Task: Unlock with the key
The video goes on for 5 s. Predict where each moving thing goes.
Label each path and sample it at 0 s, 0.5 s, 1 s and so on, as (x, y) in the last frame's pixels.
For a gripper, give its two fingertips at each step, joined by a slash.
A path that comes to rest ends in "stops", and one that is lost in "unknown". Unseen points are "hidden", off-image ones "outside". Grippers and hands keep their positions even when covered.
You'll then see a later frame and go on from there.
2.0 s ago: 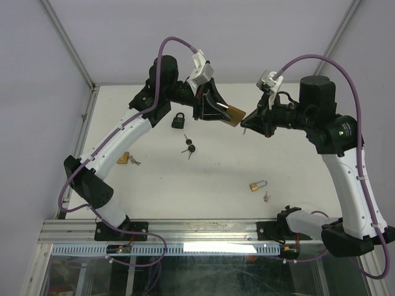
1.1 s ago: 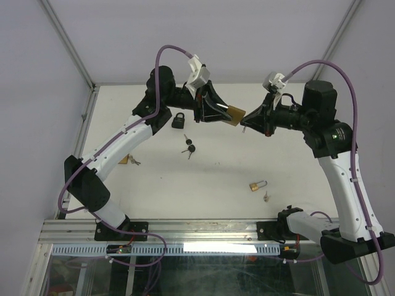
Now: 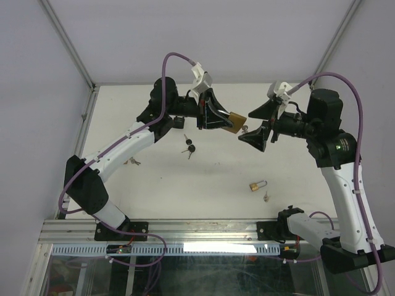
large brass padlock: (230, 120) (229, 119) (229, 117) (228, 118) (230, 122) (233, 124) (234, 122) (234, 120) (232, 122) (230, 125) (211, 140)
silver keys on a ring: (244, 129) (245, 129) (244, 131) (245, 133) (247, 135) (246, 133) (247, 139) hidden hidden hidden (221, 147)
robot's left gripper: (235, 121)/(234, 124) (234, 119)/(233, 122) (234, 118)/(233, 121) (234, 118)/(233, 122) (234, 123)/(233, 128) (235, 124)/(234, 128) (236, 123)/(235, 126) (238, 122)/(237, 125) (231, 109)/(229, 126) (220, 119)/(220, 121) (208, 126)/(209, 128)
robot's right gripper: (239, 136)/(248, 115) (245, 127)/(247, 123) (242, 128)/(244, 122) (242, 126)/(242, 126) (242, 127)/(242, 127) (245, 138)/(254, 121) (233, 134)/(238, 118) (230, 131)/(230, 128) (230, 134)/(231, 131) (230, 131)/(231, 129) (224, 120)/(231, 124)

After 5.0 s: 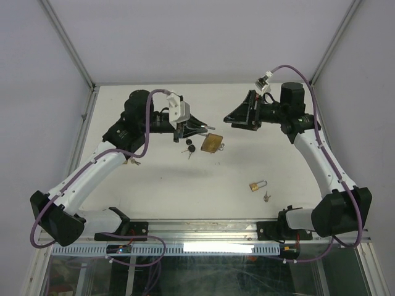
large brass padlock: (210, 141) (175, 150) (164, 177) (163, 172) stops
silver keys on a ring: (221, 147) (187, 154) (173, 189) (175, 179) stops
black padlock: hidden (178, 121) (178, 121) (178, 121) (178, 121) (178, 121) (175, 121) (174, 121) (175, 121) (181, 121) (198, 102)
robot's left gripper: (207, 127)/(207, 129) (174, 139)/(175, 140) (165, 165)/(165, 166) (163, 161)/(163, 161) (154, 158)/(160, 156) (152, 110)/(169, 115) (165, 117)/(183, 121) (166, 115)/(183, 121) (168, 120)/(176, 123) (173, 123)/(182, 125) (200, 95)/(209, 98)
robot's right gripper: (224, 120)/(231, 124) (228, 129)/(241, 135) (229, 133)/(243, 138) (229, 132)/(243, 137) (230, 133)/(244, 137) (231, 132)/(245, 137) (232, 134)/(247, 138) (232, 136)/(248, 140) (233, 137)/(248, 141) (233, 127)/(247, 131) (200, 85)/(212, 89)

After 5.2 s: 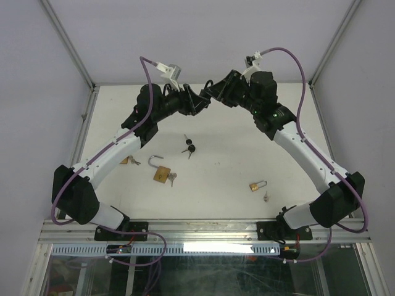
black padlock: (206, 93) (208, 96) (219, 114) (233, 139) (230, 137) (228, 124) (226, 113) (226, 115) (225, 117) (220, 114) (207, 104)
robot's left gripper: (201, 98)/(210, 100) (202, 97)/(211, 101) (207, 112)/(213, 123) (226, 122)/(224, 136) (226, 138)/(226, 139) (218, 123)/(218, 124) (219, 109)/(219, 110) (220, 108)/(219, 113) (223, 108)/(220, 125) (227, 117)/(227, 122) (220, 115)/(219, 120)
robot's right gripper: (205, 90)/(210, 92) (210, 90)/(210, 90) (231, 109)/(231, 109) (230, 136)/(230, 136) (227, 138)/(227, 138) (236, 141)/(246, 120) (230, 123)/(235, 110) (232, 119)/(233, 114) (234, 120)/(235, 115) (229, 120)/(230, 115) (228, 120)/(234, 105)

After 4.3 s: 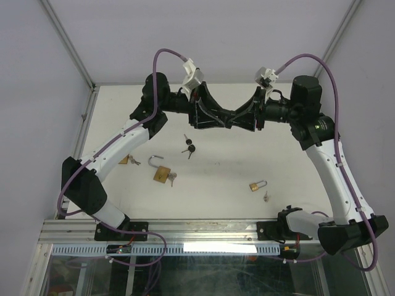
black padlock: (225, 118) (211, 107) (198, 97) (197, 97) (205, 105) (211, 114) (191, 120) (162, 137) (161, 142) (161, 138) (161, 134)
black-headed keys: (189, 146) (189, 146) (189, 146) (189, 146) (189, 146) (189, 146) (189, 146) (189, 146) (190, 146) (203, 158) (222, 179)
robot's left gripper: (227, 115)/(226, 124) (227, 116)/(227, 121) (208, 97)/(206, 104) (199, 95)/(193, 106) (210, 102)/(204, 109) (213, 111)/(206, 117) (195, 116)/(188, 122) (165, 134)/(163, 138) (164, 139)/(164, 143) (165, 136)/(165, 139) (165, 132)/(165, 135)
robot's right gripper: (229, 120)/(231, 115) (229, 120)/(230, 115) (233, 116)/(242, 99) (228, 111)/(237, 96) (222, 126)/(233, 112) (222, 129)/(234, 116) (205, 129)/(215, 126) (189, 144)/(200, 141) (186, 144)/(195, 141) (198, 151)/(199, 150) (212, 176)/(217, 169)

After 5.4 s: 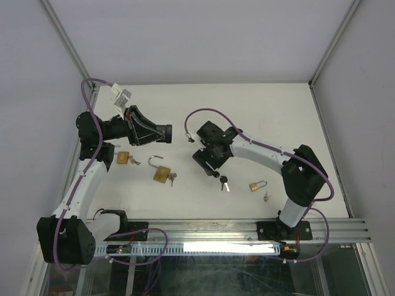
black padlock: (161, 133) (161, 134) (161, 135) (174, 154) (188, 174) (189, 183) (193, 189) stops
black-headed keys: (222, 179) (222, 179) (222, 178) (217, 179) (212, 179) (215, 179) (224, 169) (226, 168) (210, 176) (208, 176) (209, 173)
robot's left gripper: (165, 131)/(165, 134) (165, 131)/(164, 135) (165, 132)/(164, 136) (183, 158)/(183, 163) (189, 172)/(186, 177) (190, 180)/(188, 185) (194, 188)/(193, 193) (199, 172)/(196, 193) (210, 150)/(202, 173) (206, 165)/(205, 167) (206, 163)/(206, 164)
robot's right gripper: (209, 173)/(219, 163) (215, 175)/(220, 171) (215, 174)/(218, 172) (213, 170)/(216, 169) (210, 177)/(211, 177) (212, 177)/(214, 176) (222, 171)/(226, 170) (224, 169)/(227, 168) (210, 175)/(212, 174) (207, 173)/(208, 172) (206, 169)/(212, 164)

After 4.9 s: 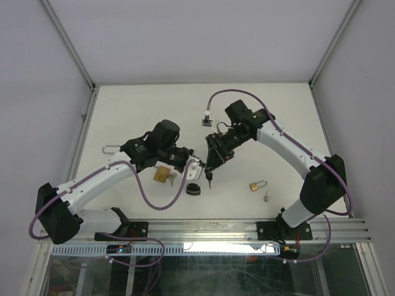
black-headed keys: (209, 175) (210, 165) (211, 168) (213, 167) (213, 167) (212, 168) (213, 162) (214, 161) (216, 161) (225, 161) (228, 160)
robot's left gripper: (205, 165)/(205, 166) (206, 160)/(206, 161) (202, 165)/(202, 165) (204, 163)/(204, 164) (205, 163)/(205, 164) (204, 165)/(204, 166) (206, 160)/(206, 160) (209, 154)/(209, 155) (210, 154)/(210, 157) (200, 177)/(199, 198) (195, 181)/(193, 201)
robot's right gripper: (206, 172)/(211, 168) (217, 161)/(224, 146) (208, 166)/(209, 151) (206, 177)/(205, 163) (209, 174)/(208, 159) (218, 165)/(220, 148) (221, 153)/(225, 138) (212, 161)/(213, 153) (213, 157)/(213, 156) (226, 158)/(227, 157) (229, 159)/(230, 158)

